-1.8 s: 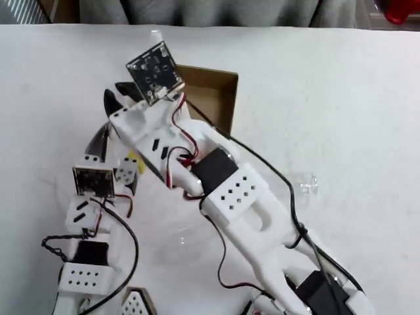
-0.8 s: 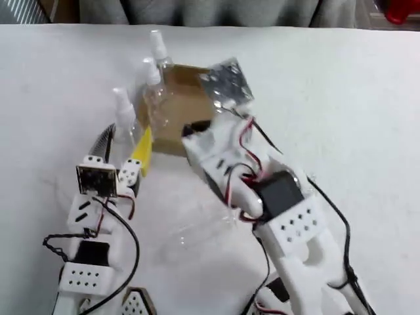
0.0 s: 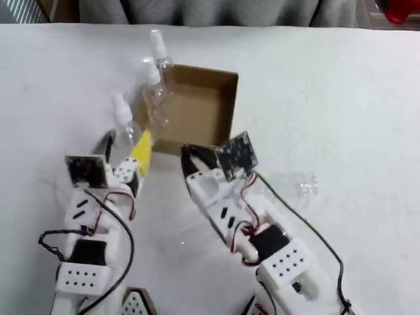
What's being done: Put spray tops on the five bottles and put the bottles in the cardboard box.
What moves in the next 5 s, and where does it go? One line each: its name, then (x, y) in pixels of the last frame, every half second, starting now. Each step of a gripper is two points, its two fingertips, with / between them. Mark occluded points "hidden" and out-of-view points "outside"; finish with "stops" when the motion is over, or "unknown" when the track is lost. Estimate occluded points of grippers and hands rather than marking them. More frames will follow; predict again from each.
clear bottle with white spray top: (128, 133) (115, 118) (127, 120) (131, 131) (132, 139) (129, 135) (127, 122) (133, 110) (139, 103) (144, 96) (148, 99)
left gripper: (114, 129)/(148, 129) (100, 117)/(136, 109) (110, 120)/(147, 115) (112, 132)/(155, 128) (110, 141)/(157, 137) (105, 138)/(154, 132) (103, 123)/(150, 116) (114, 104)/(153, 100) (125, 93)/(159, 91) (131, 89)/(163, 89) (135, 96)/(167, 95)
right gripper: (183, 147)/(189, 144) (144, 186)/(148, 181) (144, 187)/(147, 181) (144, 191)/(148, 183) (145, 190)/(151, 182) (149, 184)/(154, 178) (158, 175)/(162, 171) (176, 161)/(180, 157) (184, 155)/(188, 152) stops

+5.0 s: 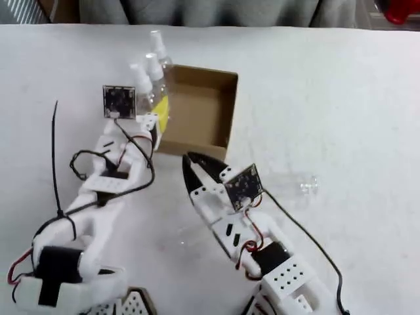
clear bottle with white spray top: (148, 99) (148, 100) (148, 100) (150, 102) (152, 106) (152, 107) stops
left gripper: (135, 96)/(167, 95) (135, 97)/(167, 96) (135, 97)/(167, 97) (137, 101)/(167, 101) (138, 105)/(169, 106) (138, 107)/(169, 106) (137, 108)/(171, 107) (137, 108)/(172, 108) (135, 108)/(180, 112) (128, 108)/(177, 112) (114, 128)/(164, 131)

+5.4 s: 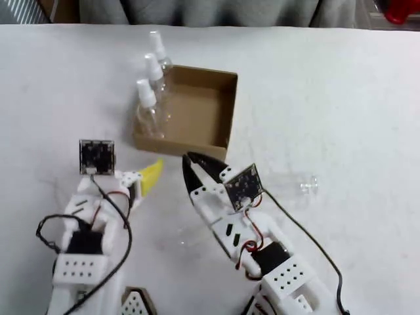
left gripper: (112, 154)/(162, 158) (106, 167)/(160, 169) (66, 191)/(113, 177) (51, 203)/(93, 185) (48, 207)/(89, 189) stops
right gripper: (184, 155)/(188, 152) (184, 155)/(188, 152) (184, 155)/(188, 152) (182, 176)/(186, 170) (187, 213)/(184, 192) (198, 246)/(186, 209) (209, 238)/(199, 204) (221, 229)/(213, 199) (242, 221)/(238, 197) (306, 220)/(312, 202) (369, 218)/(386, 207)

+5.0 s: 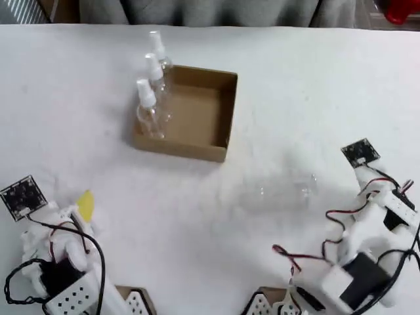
clear bottle without top: hidden hidden hidden hidden hidden hidden (395, 202) (387, 200) (374, 196) (369, 194) (369, 194)
left gripper: (49, 207)/(89, 190) (49, 207)/(89, 190) (49, 207)/(89, 190) (49, 207)/(89, 190) (49, 207)/(89, 190) (49, 207)/(89, 190) (49, 207)/(89, 190) (50, 203)/(92, 191) (52, 197)/(98, 192) (52, 200)/(95, 202) (62, 194)/(99, 203)
right gripper: (369, 218)/(386, 207) (371, 217)/(388, 205) (388, 217)/(408, 207) (390, 214)/(409, 206) (391, 212)/(410, 205) (391, 211)/(411, 204) (386, 210)/(408, 203) (373, 209)/(396, 201) (356, 207)/(380, 198) (350, 207)/(374, 197) (350, 207)/(374, 197)

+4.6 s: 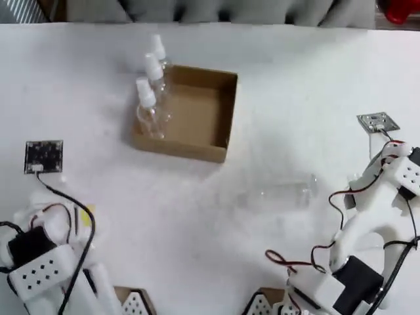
clear bottle without top: (369, 194) (369, 194) (369, 194) (365, 197) (362, 198) (360, 198) (359, 198) stops
left gripper: (52, 202)/(94, 205) (64, 192)/(100, 202) (72, 190)/(102, 208) (66, 213)/(87, 235) (69, 225)/(89, 248) (76, 226)/(94, 250) (91, 222)/(106, 248) (105, 217)/(118, 245) (114, 213)/(126, 241) (118, 202)/(129, 230) (117, 187)/(128, 213)
right gripper: (350, 207)/(374, 197) (350, 207)/(374, 197) (350, 207)/(374, 197) (345, 211)/(369, 200) (343, 212)/(367, 201) (340, 211)/(365, 201) (338, 211)/(363, 201) (338, 212)/(363, 202) (337, 214)/(362, 203) stops

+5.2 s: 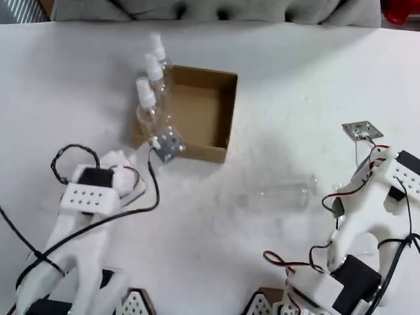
clear bottle without top: (357, 201) (356, 200) (355, 200) (356, 199) (356, 199) (360, 197) (362, 182) (347, 153) (302, 133) (257, 112) (217, 117)
white spray top: hidden hidden hidden (134, 182) (134, 184) (129, 188) (119, 198) (117, 203) stops
left gripper: (117, 180)/(127, 207) (117, 171)/(127, 195) (118, 167)/(126, 189) (121, 171)/(125, 191) (121, 175)/(125, 194) (119, 170)/(127, 189) (109, 165)/(127, 181) (97, 167)/(122, 182) (90, 167)/(115, 177) (83, 167)/(109, 172) (82, 167)/(108, 171)
right gripper: (336, 217)/(361, 205) (335, 216)/(360, 205) (335, 214)/(359, 203) (335, 213)/(360, 202) (336, 213)/(361, 202) (340, 210)/(365, 201) (341, 191)/(367, 184) (324, 154)/(354, 151) (283, 129)/(314, 128) (242, 104)/(273, 104) (207, 112)/(239, 107)

